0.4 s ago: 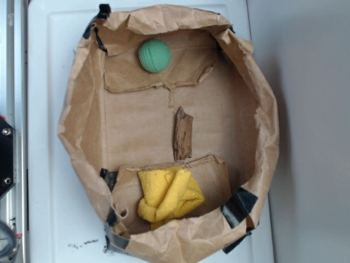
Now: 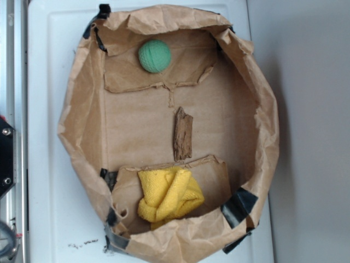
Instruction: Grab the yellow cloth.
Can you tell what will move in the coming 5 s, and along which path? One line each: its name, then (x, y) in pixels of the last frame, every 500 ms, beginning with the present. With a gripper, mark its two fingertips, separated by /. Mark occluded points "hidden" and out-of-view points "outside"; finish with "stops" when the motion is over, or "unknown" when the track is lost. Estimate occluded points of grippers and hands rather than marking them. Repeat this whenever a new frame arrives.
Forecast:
brown piece of wood: (183, 135) hidden hidden hidden hidden hidden (176, 134) hidden hidden hidden hidden
black robot gripper: outside outside (175, 112)/(207, 122) (166, 144)/(200, 159) (170, 148)/(202, 164) (174, 150)/(205, 169) (175, 150)/(206, 168) (172, 145)/(205, 160) (160, 114)/(192, 131) (154, 116)/(187, 133) (159, 123)/(191, 140)

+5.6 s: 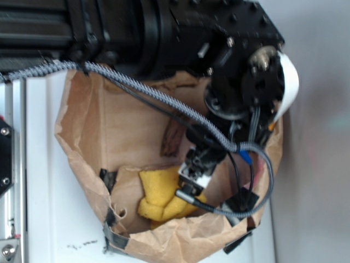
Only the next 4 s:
yellow cloth: (170, 196) (170, 196) (170, 196) (170, 196) (170, 196) (170, 199) (174, 201) (183, 201) (184, 196)
black robot gripper: (207, 133)/(238, 149) (218, 148)/(247, 168) (232, 145)/(257, 170) (218, 142)/(241, 168) (209, 140)/(230, 169) (176, 167)/(194, 196) (176, 179)/(190, 209) (186, 171)/(196, 202) (185, 149)/(194, 180)

